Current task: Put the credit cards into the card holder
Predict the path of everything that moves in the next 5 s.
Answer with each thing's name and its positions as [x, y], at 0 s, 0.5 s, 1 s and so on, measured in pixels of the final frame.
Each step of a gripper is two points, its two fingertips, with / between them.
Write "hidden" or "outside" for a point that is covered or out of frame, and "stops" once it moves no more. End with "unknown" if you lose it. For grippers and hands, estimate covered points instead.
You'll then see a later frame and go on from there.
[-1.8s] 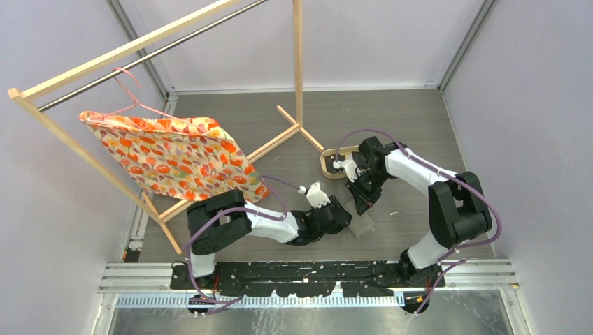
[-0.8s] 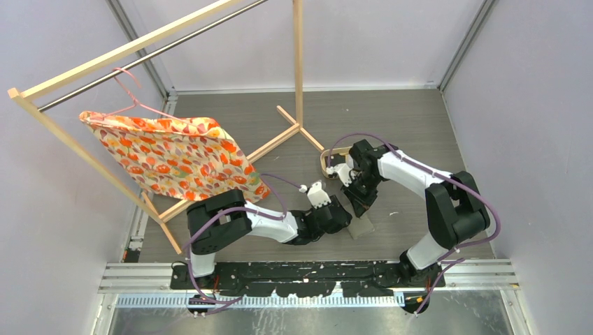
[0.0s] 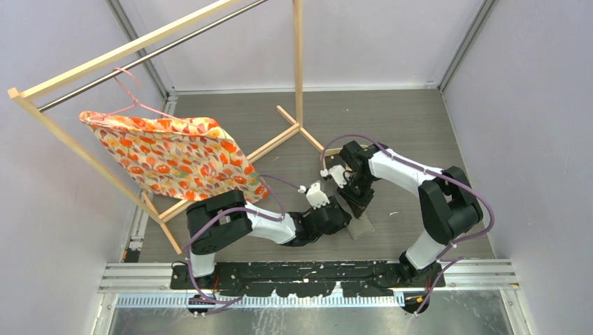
robot's left gripper: [342, 218]/[349, 215] [341, 219]/[348, 216] [341, 221]/[348, 220] [344, 225]/[351, 225] [343, 224]/[350, 227] [342, 223]/[350, 227] [341, 222]/[348, 224] [339, 222]/[346, 223] [338, 216]/[348, 220] [316, 212]/[334, 219] [318, 219]/[334, 225]
robot's right gripper: [357, 217]/[357, 217] [358, 218]/[358, 218] [358, 219]/[358, 219] [355, 219]/[357, 215] [353, 217]/[357, 211] [363, 210]/[363, 210] [359, 220]/[359, 220] [366, 204]/[366, 204] [373, 196]/[374, 194] [365, 206]/[368, 204] [356, 206]/[361, 204]

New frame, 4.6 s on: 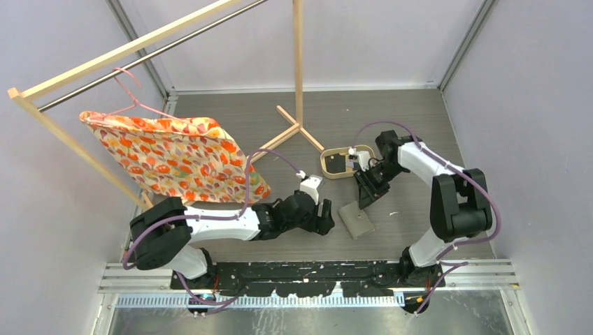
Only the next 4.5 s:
grey card holder: [357, 220] [356, 220] [354, 219] [355, 210] stops
robot's left gripper: [316, 216]/[333, 223] [319, 219]/[335, 225] [321, 219]/[337, 224] [318, 215]/[334, 222] [313, 200]/[331, 212] [308, 188]/[329, 205] [301, 187]/[321, 204] [301, 195]/[321, 210] [300, 193]/[319, 208] unknown
robot's right gripper: [361, 207]/[365, 205] [355, 206]/[360, 204] [354, 203]/[354, 203] [360, 189]/[365, 189] [388, 173]/[401, 166] [393, 167]/[417, 162] [392, 160]/[415, 159] stops

